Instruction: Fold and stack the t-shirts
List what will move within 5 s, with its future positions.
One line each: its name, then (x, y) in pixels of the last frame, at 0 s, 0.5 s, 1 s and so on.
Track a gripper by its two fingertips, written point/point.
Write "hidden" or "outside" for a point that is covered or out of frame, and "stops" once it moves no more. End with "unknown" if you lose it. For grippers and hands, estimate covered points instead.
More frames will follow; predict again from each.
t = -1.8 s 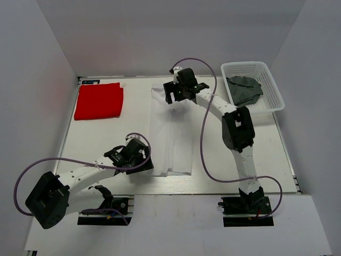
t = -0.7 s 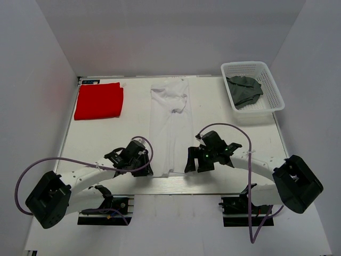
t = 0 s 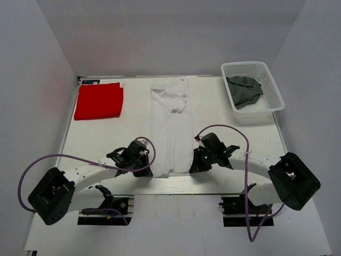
white t-shirt: (171, 128) (171, 119) (171, 113) (171, 111) (171, 110) (171, 110) (171, 110) (171, 117) (171, 131) (170, 138) (170, 131)
robot's left gripper: (152, 175)/(152, 175) (155, 146)/(155, 146) (154, 118)/(154, 118) (156, 109)/(156, 109) (146, 105)/(161, 101) (140, 130)/(156, 127) (145, 139)/(156, 137) (153, 140)/(153, 140) (153, 155)/(153, 155) (153, 143)/(153, 143) (146, 127)/(146, 127)
robot's right gripper: (190, 172)/(190, 172) (185, 149)/(185, 149) (185, 123)/(185, 123) (185, 114)/(185, 114) (178, 105)/(191, 108) (183, 131)/(196, 134) (186, 136)/(192, 138) (189, 138)/(189, 138) (195, 155)/(195, 155) (193, 143)/(193, 143) (188, 121)/(188, 121)

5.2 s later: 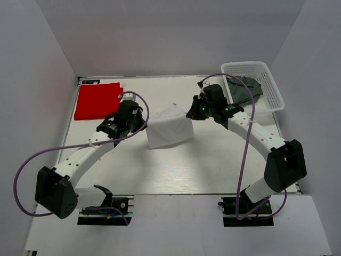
white t-shirt: (169, 127) (168, 120) (167, 118) (167, 118) (167, 117) (166, 114) (166, 114) (165, 114) (161, 113) (144, 107) (128, 100)
robot's left gripper: (145, 123)/(145, 123) (143, 111)/(143, 111) (134, 106)/(148, 101) (137, 114)/(152, 109) (149, 110)/(162, 107) (149, 110)/(162, 107) (141, 102)/(157, 100) (141, 120)/(152, 118) (148, 116)/(148, 116) (128, 102)/(128, 102) (113, 89)/(113, 89)
robot's right gripper: (188, 115)/(188, 115) (185, 103)/(185, 103) (173, 100)/(184, 101) (172, 103)/(183, 101) (168, 113)/(177, 112) (168, 117)/(176, 117) (173, 116)/(183, 112) (183, 122)/(196, 120) (188, 127)/(202, 125) (192, 129)/(206, 128) (192, 131)/(206, 129)

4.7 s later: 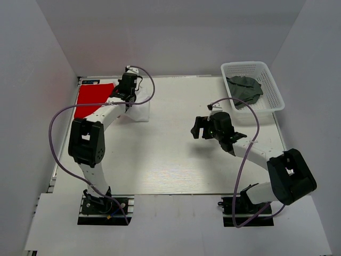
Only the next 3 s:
white t-shirt: (135, 103) (124, 98) (115, 96) (107, 97) (101, 99) stops
robot's left gripper: (121, 94)/(121, 94) (111, 85)/(111, 85) (106, 81)/(106, 81) (90, 82)/(90, 82) (76, 93)/(92, 92) (106, 98)/(122, 94) (137, 130)/(151, 129)
robot's right gripper: (192, 130)/(206, 129) (191, 132)/(205, 130) (189, 134)/(203, 132) (186, 133)/(200, 131) (186, 129)/(199, 128) (190, 127)/(203, 126) (201, 143)/(215, 142)

